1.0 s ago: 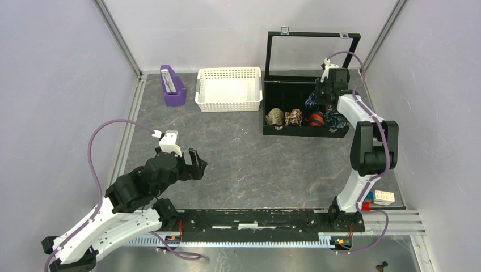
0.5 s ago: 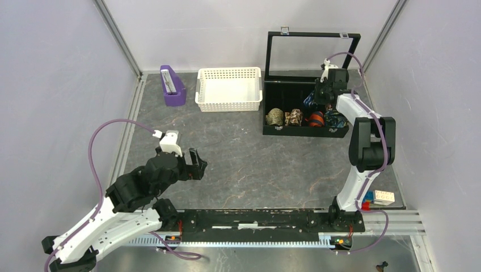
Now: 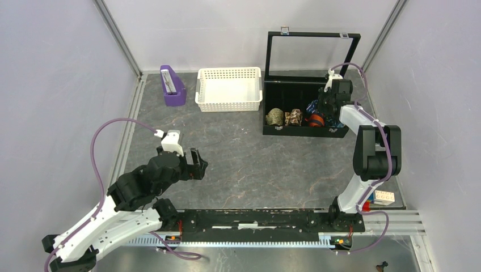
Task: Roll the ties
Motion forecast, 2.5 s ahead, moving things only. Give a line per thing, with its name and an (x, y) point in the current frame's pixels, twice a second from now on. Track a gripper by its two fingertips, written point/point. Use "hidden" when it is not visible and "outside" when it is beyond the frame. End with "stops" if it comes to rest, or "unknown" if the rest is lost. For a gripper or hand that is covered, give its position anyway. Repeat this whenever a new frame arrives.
robot's right gripper: (317, 108)/(318, 108) (316, 109)/(316, 109) (308, 106)/(321, 108) (306, 85)/(323, 86) (301, 114)/(320, 112) (295, 143)/(310, 139)

